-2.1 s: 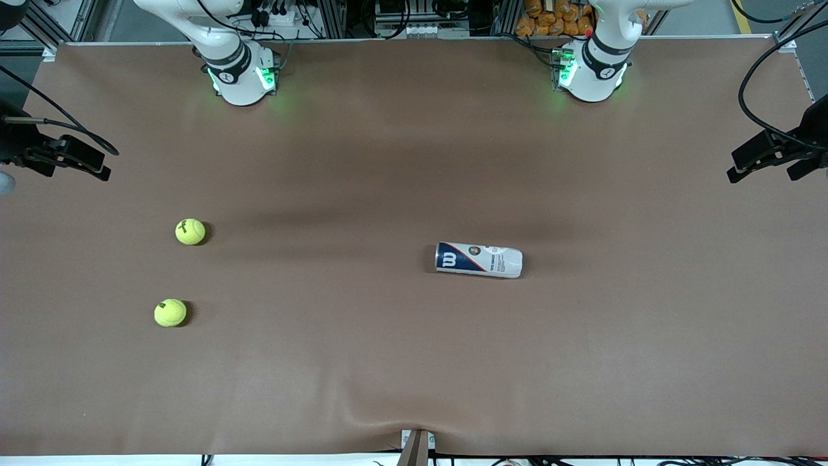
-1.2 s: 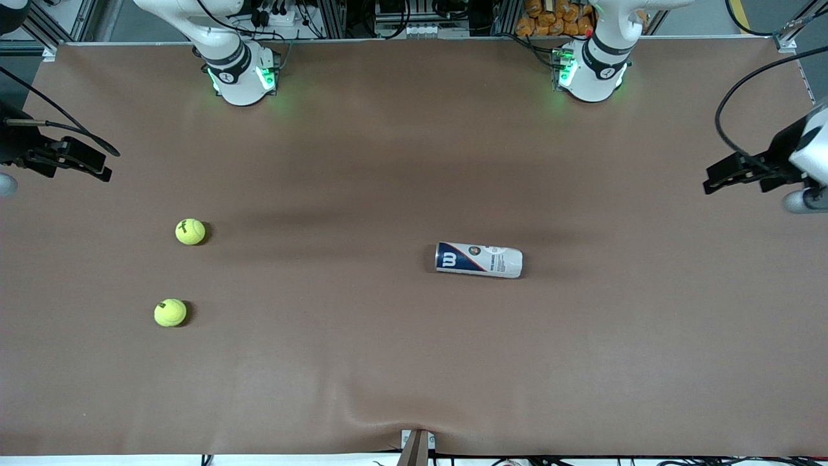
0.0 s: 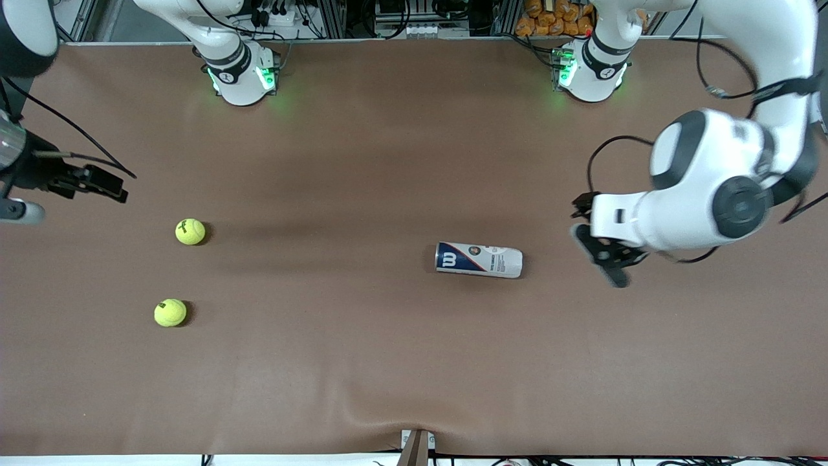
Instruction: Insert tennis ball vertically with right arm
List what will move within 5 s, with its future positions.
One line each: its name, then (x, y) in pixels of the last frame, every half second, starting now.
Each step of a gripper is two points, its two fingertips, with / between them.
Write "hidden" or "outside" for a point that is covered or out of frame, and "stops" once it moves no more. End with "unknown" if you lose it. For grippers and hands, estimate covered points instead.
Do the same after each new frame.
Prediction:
white and blue tennis ball can: (479, 260) (479, 260) (479, 260) (479, 260) (479, 260) (479, 260) (479, 260) (476, 263) (474, 265) (463, 265) (451, 265)
robot's left gripper: (575, 216)/(602, 250) (517, 236)/(522, 276) (494, 239)/(492, 276) (487, 246)/(483, 280) (484, 241)/(479, 274) (488, 243)/(482, 276) (489, 246)/(483, 278) (488, 247)/(482, 279) (483, 257)/(480, 279) (464, 252)/(463, 275) (445, 249)/(445, 274)
robot's right gripper: (75, 194)/(124, 198) (93, 215)/(139, 219) (101, 221)/(145, 225) (125, 237)/(167, 240) (131, 244)/(171, 248) (149, 247)/(186, 250) (167, 235)/(201, 237) (167, 235)/(201, 237) (163, 231)/(196, 231) (169, 232)/(201, 233) (177, 233)/(199, 233)

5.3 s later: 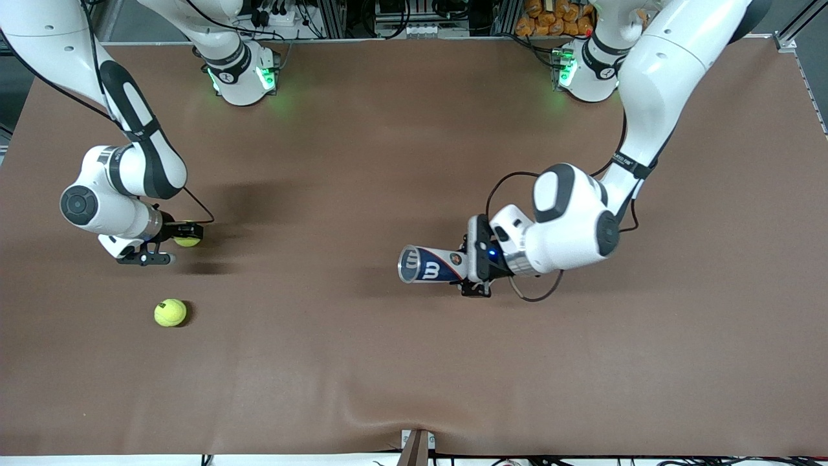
yellow tennis ball: (188, 233) (172, 233) (172, 232) (200, 230) (253, 219) (306, 208) (336, 202) (343, 199) (348, 199) (352, 205) (355, 211)
white and blue tennis ball can: (444, 265) (424, 252) (418, 243) (378, 219) (370, 217) (363, 215) stops
robot's left gripper: (452, 257)/(451, 283) (429, 247)/(427, 274) (414, 239)/(412, 265) (372, 214)/(370, 238) (367, 210)/(365, 234) stops
robot's right gripper: (175, 234)/(198, 235) (163, 234)/(186, 235) (165, 231)/(186, 235) (190, 229)/(213, 236) (248, 216)/(272, 227) (301, 202)/(327, 214) (326, 193)/(352, 206) (334, 186)/(359, 199) (334, 190)/(358, 203) (335, 193)/(358, 207) (331, 190)/(365, 211)

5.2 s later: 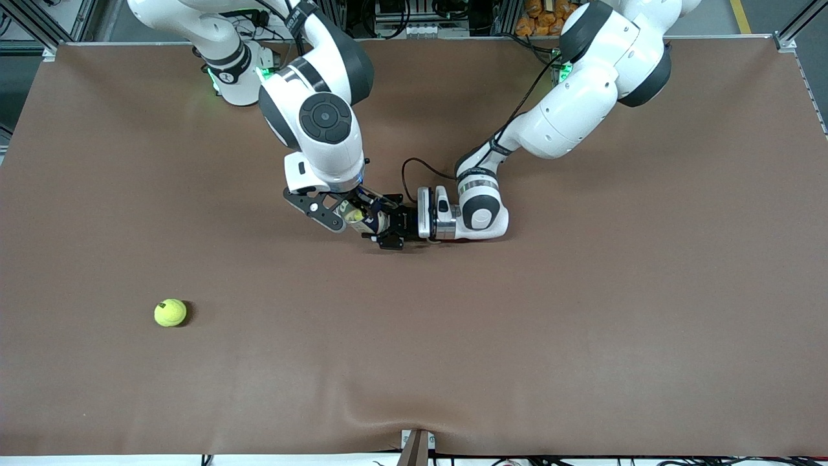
yellow tennis ball: (357, 214) (369, 216) (372, 219) stops
yellow tennis ball: (169, 312) (169, 312) (169, 312) (169, 312) (169, 312) (169, 312) (170, 312) (175, 307) (217, 274) (274, 231) (327, 199)
robot's right gripper: (331, 190)/(364, 212) (287, 208)/(321, 231) (199, 236)/(234, 256) (162, 270)/(200, 282) (137, 304)/(176, 304) (147, 319)/(184, 316) (151, 317)/(187, 314) (164, 310)/(189, 308) (168, 275)/(196, 275) (235, 218)/(266, 225) (315, 184)/(343, 196)

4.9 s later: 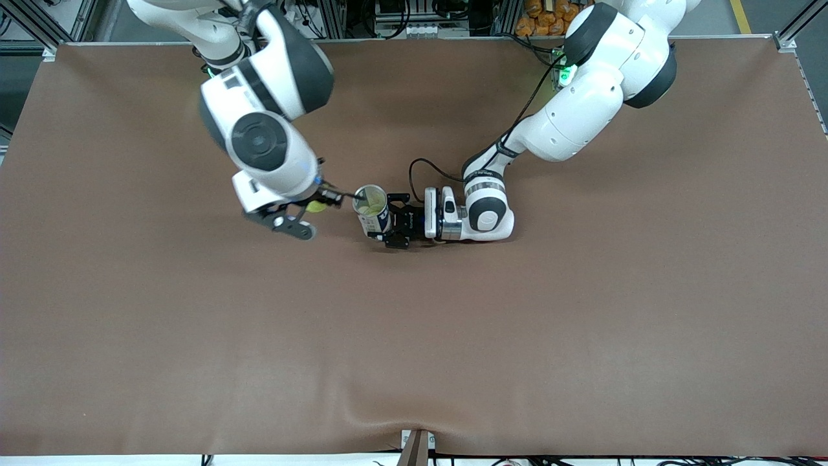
yellow tennis ball: (316, 199) (361, 198) (369, 205) (369, 205) stops
robot's left gripper: (368, 208)/(367, 233) (368, 208)/(367, 233) (368, 208)/(367, 233) (368, 208)/(367, 233) (374, 205)/(373, 237) (377, 205)/(376, 237) (391, 203)/(390, 235) (418, 193)/(416, 226) (481, 205)/(475, 239) (525, 208)/(516, 243) (581, 204)/(571, 241)
robot's right gripper: (301, 190)/(329, 201) (345, 182)/(371, 195) (354, 192)/(378, 206) (349, 188)/(383, 208) (334, 196)/(368, 217) (247, 214)/(286, 230) (188, 227)/(227, 235) (174, 221)/(213, 225) (130, 209)/(172, 208) (57, 181)/(108, 176) (52, 147)/(104, 146)

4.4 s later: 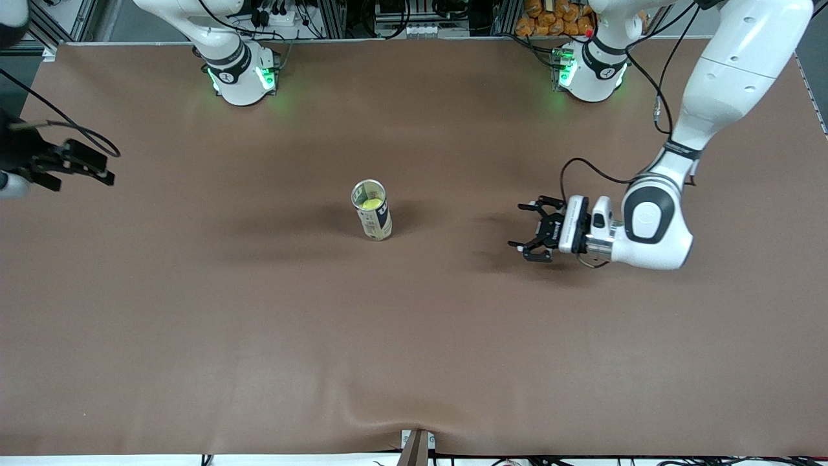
robot's left gripper: (519, 208)/(510, 242) (574, 206)/(565, 242) (618, 197)/(609, 236) (641, 188)/(636, 229) (630, 185)/(628, 226) (646, 188)/(653, 228) (664, 184)/(690, 220) (691, 182)/(736, 197) (726, 206)/(783, 216) (732, 196)/(788, 191) (719, 164)/(771, 158)
robot's right gripper: (62, 186)/(111, 181) (52, 148)/(104, 147) (53, 153)/(107, 152) (55, 169)/(107, 169) (52, 169)/(104, 169) (53, 179)/(105, 182) (71, 180)/(123, 182) (50, 173)/(102, 175) (43, 172)/(94, 175) stops

